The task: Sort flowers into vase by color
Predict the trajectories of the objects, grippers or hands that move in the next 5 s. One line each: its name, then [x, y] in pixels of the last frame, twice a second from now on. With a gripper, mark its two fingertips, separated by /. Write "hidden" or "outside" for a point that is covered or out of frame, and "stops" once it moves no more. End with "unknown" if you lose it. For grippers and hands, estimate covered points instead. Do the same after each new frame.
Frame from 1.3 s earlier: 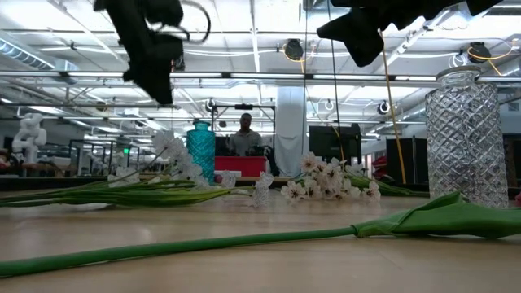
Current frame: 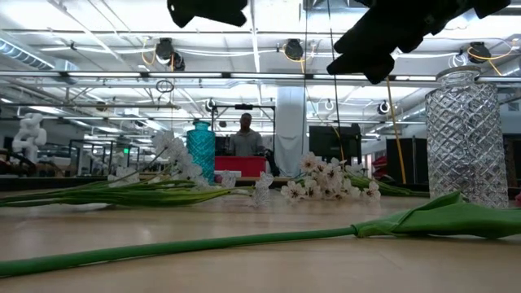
red tulip with green stem: [334, 231] [334, 231] [334, 231] [334, 231] [334, 231] [339, 235] [359, 158] [379, 81] hidden hidden hidden
robot's left gripper: [245, 24]/[246, 8] [285, 58]/[293, 37] [305, 128]/[317, 115] [333, 159]/[357, 159] [327, 215]/[347, 232] [340, 243]/[349, 251] [319, 230]/[320, 230] [279, 89]/[279, 89] outside outside outside
robot's right gripper: [337, 50]/[330, 69] [347, 49]/[342, 66] [349, 57]/[346, 71] [350, 62]/[348, 74] [351, 62]/[349, 75] [352, 63]/[349, 76] [355, 57]/[352, 72] [364, 48]/[362, 65] [359, 30]/[358, 52] outside outside

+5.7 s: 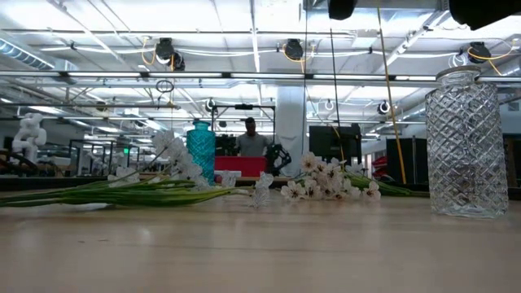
red tulip with green stem: hidden hidden hidden [167, 3] [162, 3] [153, 3] [144, 2] [144, 2] [195, 26] [202, 74] [195, 128]
robot's left gripper: outside outside outside outside outside outside outside outside [199, 30]/[200, 30] [193, 81]/[194, 82] [180, 129]/[180, 130]
robot's right gripper: outside outside outside outside outside outside outside outside outside/[341, 8] [346, 33]/[349, 43] [341, 39]/[346, 48]

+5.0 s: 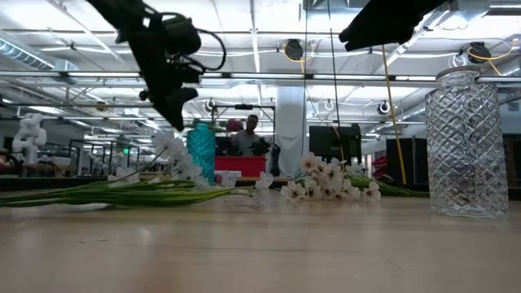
red tulip with green stem: [195, 128] [186, 144] [178, 160] [175, 163] [172, 173] [169, 179] stops
robot's left gripper: [180, 129]/[180, 130] [171, 153]/[172, 153] [165, 164]/[165, 164] [164, 166]/[164, 166] [162, 177]/[163, 178] [160, 173]/[166, 175] [159, 140]/[168, 139] [150, 106]/[153, 95] [84, 140]/[85, 127] [58, 169]/[54, 156] [65, 189]/[67, 187]
robot's right gripper: [341, 39]/[346, 48] [338, 43]/[345, 51] [338, 41]/[345, 51] [338, 41]/[345, 52] [338, 42]/[346, 52] [339, 43]/[346, 53] [343, 50]/[350, 59] [338, 62]/[345, 70] [333, 74]/[341, 81] [329, 68]/[338, 77] [329, 68]/[338, 78]

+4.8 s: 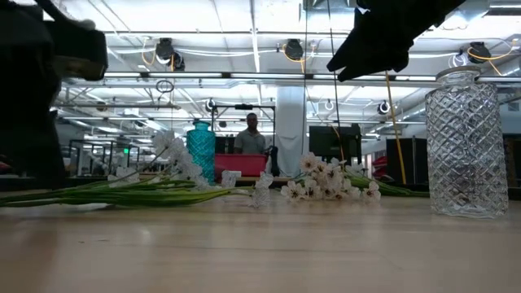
white flower bunch: [148, 185] [153, 185] [163, 170] [193, 94] [211, 65] [230, 36] [248, 7] [246, 63] [244, 119] [246, 161] [262, 144]
robot's left gripper: [59, 186]/[60, 183] [66, 208]/[61, 216] [65, 212]/[64, 213] [121, 108]/[121, 107] outside outside outside [236, 98]/[237, 96] [231, 159]/[232, 157] [201, 198]/[203, 196] [215, 175]/[216, 173]
robot's right gripper: [329, 69]/[339, 78] [328, 66]/[337, 76] [324, 59]/[332, 71] [335, 44]/[339, 61] [304, 3]/[307, 35] outside outside outside/[353, 15] [391, 85]/[397, 91] [388, 161]/[397, 160] [377, 189]/[388, 185]

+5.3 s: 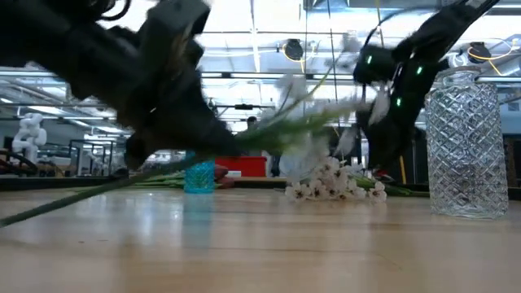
white flower bunch: [271, 134] [295, 39] [296, 15] [301, 10] [304, 6] [329, 18] [358, 59] [358, 111] [358, 143] [357, 161] [354, 178]
robot's left gripper: [241, 150]/[243, 148] [295, 54]/[296, 51] [304, 23]/[305, 21] [309, 25]/[310, 23] [308, 36]/[312, 28] [309, 51]/[321, 32] [317, 62]/[330, 53] [303, 67]/[308, 69] [298, 106]/[296, 111] [298, 137]/[294, 145] [298, 140]/[292, 148]
robot's right gripper: [368, 170]/[380, 169] [337, 90]/[344, 105] [310, 7]/[311, 34] outside/[303, 21] [303, 15]/[303, 16] [325, 10]/[325, 10] [368, 74]/[368, 74] [370, 131]/[370, 131] [374, 154]/[374, 154] [371, 164]/[374, 162] [375, 149]/[381, 148]

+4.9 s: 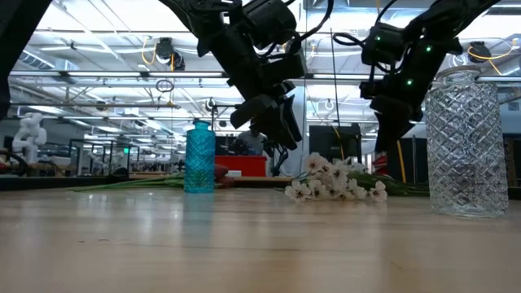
pale pink flower bunch: [330, 182] [330, 182] [330, 182] [333, 182] [335, 183] [334, 151] [333, 97] [330, 40] [326, 7] [331, 4] [340, 3]
robot's left gripper: [298, 140]/[292, 148] [298, 148]/[288, 159] [316, 167]/[305, 179] [309, 180]/[297, 191] [306, 199]/[304, 200] [306, 179]/[305, 180] [308, 122]/[307, 123] [327, 33]/[326, 33] outside outside outside
robot's right gripper: [376, 151]/[381, 150] [376, 113]/[382, 117] [375, 89]/[378, 98] [372, 85]/[375, 93] [370, 85]/[373, 94] [370, 85]/[373, 94] [379, 87]/[383, 94] [393, 62]/[394, 72] [379, 40]/[374, 55] outside/[365, 18] outside

